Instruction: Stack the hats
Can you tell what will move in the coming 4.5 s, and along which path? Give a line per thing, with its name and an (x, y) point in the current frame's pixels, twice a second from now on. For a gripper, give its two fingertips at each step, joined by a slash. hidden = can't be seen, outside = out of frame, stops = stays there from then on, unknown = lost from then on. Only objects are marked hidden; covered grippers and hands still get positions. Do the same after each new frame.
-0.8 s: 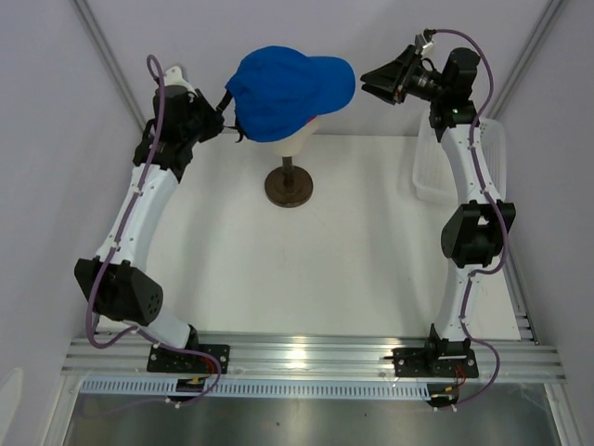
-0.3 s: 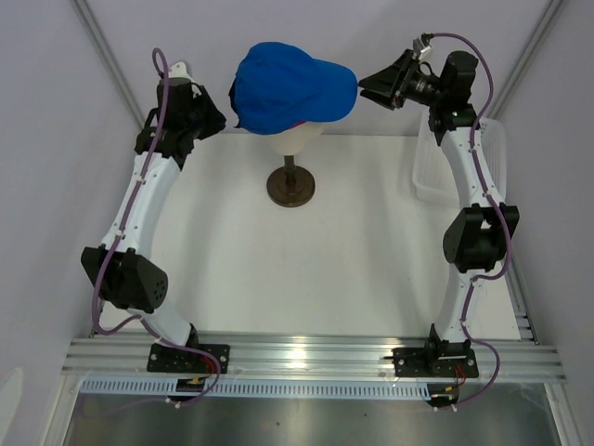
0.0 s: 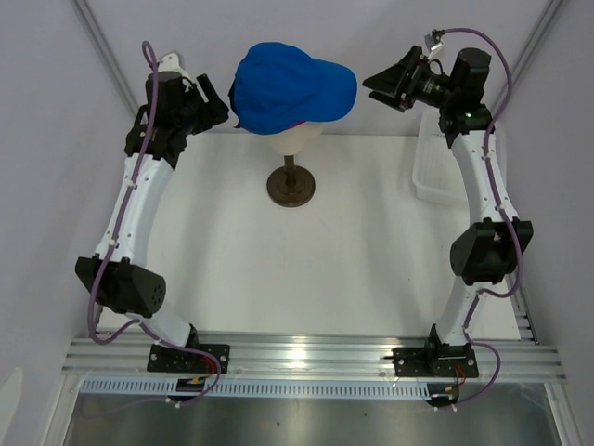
robot's left gripper: (202, 117)/(226, 108) (189, 126)/(221, 116) (190, 145)/(222, 136) (190, 145)/(222, 137) (192, 148)/(224, 140) (192, 147)/(224, 139) (193, 148)/(225, 140) (192, 148)/(224, 140) (190, 151)/(222, 143) (182, 183)/(215, 176)
robot's right gripper: (363, 84)/(369, 94) (342, 99)/(354, 107) (347, 95)/(359, 102) (344, 97)/(348, 100) (343, 92)/(343, 92) (350, 84)/(350, 84) (352, 82)/(352, 82) (352, 88)/(352, 88) (351, 84)/(361, 96) (391, 93)/(418, 99)

